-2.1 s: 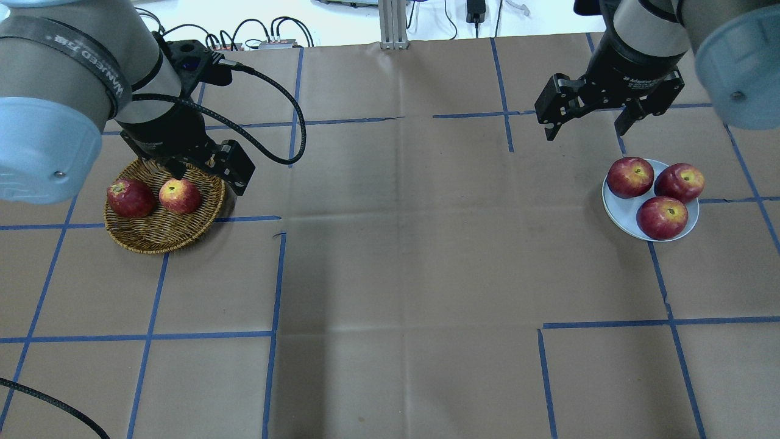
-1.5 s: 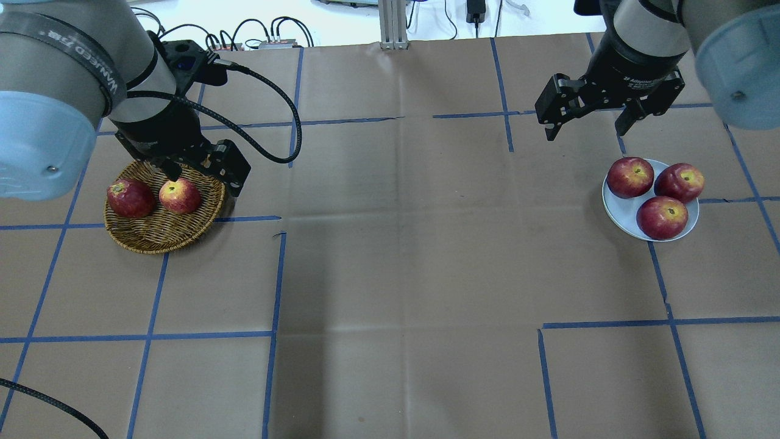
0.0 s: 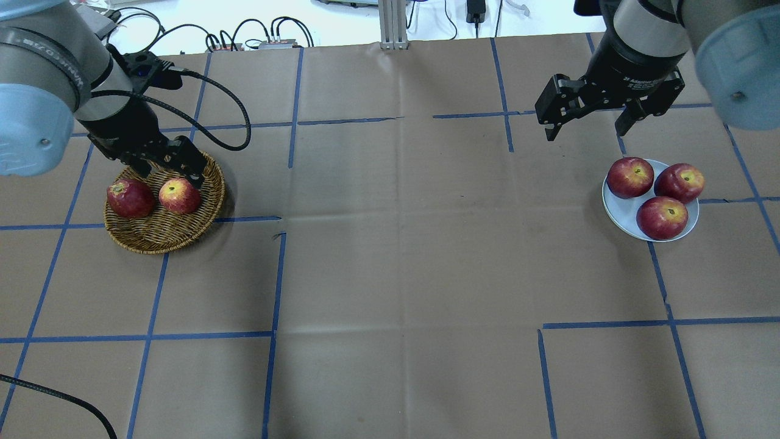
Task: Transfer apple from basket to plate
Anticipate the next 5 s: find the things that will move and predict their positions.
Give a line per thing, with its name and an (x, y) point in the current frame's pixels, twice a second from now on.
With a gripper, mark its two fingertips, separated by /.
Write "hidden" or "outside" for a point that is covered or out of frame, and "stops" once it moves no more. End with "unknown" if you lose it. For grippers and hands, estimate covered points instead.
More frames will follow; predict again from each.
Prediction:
red-yellow apple: (179, 195) (179, 195) (179, 195) (178, 194) (174, 191) (204, 181) (264, 177) (325, 186) (386, 196) (398, 198) (400, 199)
robot's left gripper: (150, 172)/(199, 182) (146, 170)/(185, 182) (163, 183)/(195, 197) (164, 186)/(195, 201) (168, 187)/(190, 195) (184, 175)/(205, 180) (271, 173)/(294, 175) (350, 181)/(374, 183) (380, 192)/(403, 195) (387, 196)/(410, 198) (386, 196)/(416, 199)

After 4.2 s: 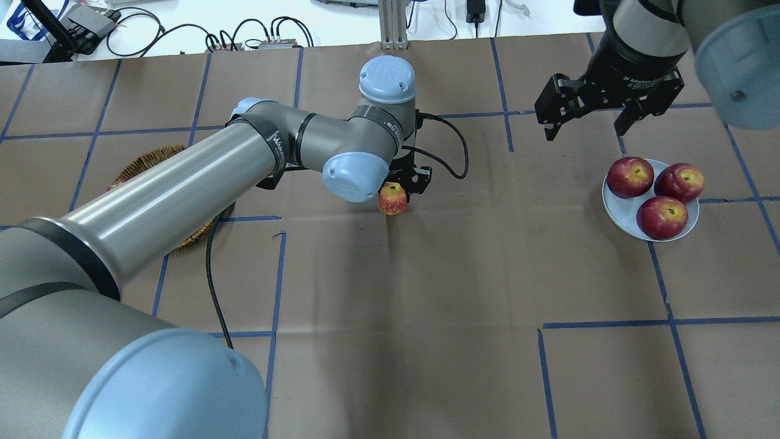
robot's left gripper: (382, 194)/(405, 196) (389, 196)/(412, 198) (381, 191)/(419, 194) (355, 165)/(401, 170) (247, 157)/(303, 164) (197, 174)/(258, 185) (195, 179)/(256, 189) stops
robot's right gripper: (551, 135)/(615, 131) (551, 134)/(615, 131) (551, 134)/(615, 131) (551, 134)/(615, 130) (550, 137)/(614, 133) (508, 141)/(569, 140) (418, 161)/(469, 163) (385, 175)/(430, 177) (383, 189)/(425, 191) (385, 194)/(424, 196) (393, 193)/(415, 194)

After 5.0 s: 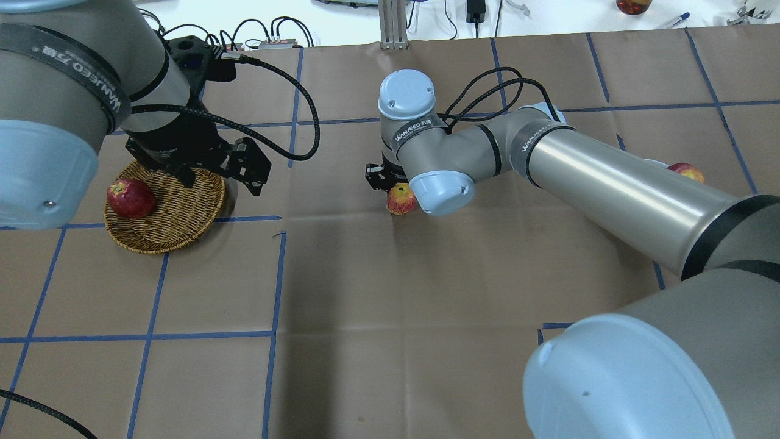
red-yellow apple: (403, 198) (496, 175) (588, 152) (668, 140) (700, 165) (683, 171) (673, 175) stops
robot's left gripper: (195, 182)/(256, 189) (194, 181)/(255, 189) (195, 181)/(256, 187) (199, 182)/(259, 188) (204, 183)/(264, 189) stops
robot's right gripper: (393, 193)/(415, 194) (417, 164)/(442, 166) (537, 134)/(564, 134) (661, 139)/(687, 136) (679, 167)/(703, 164) (660, 173)/(684, 169) (658, 174)/(681, 170) (659, 176)/(683, 172) (662, 166)/(707, 158) (651, 132)/(702, 124) (578, 125)/(639, 119)

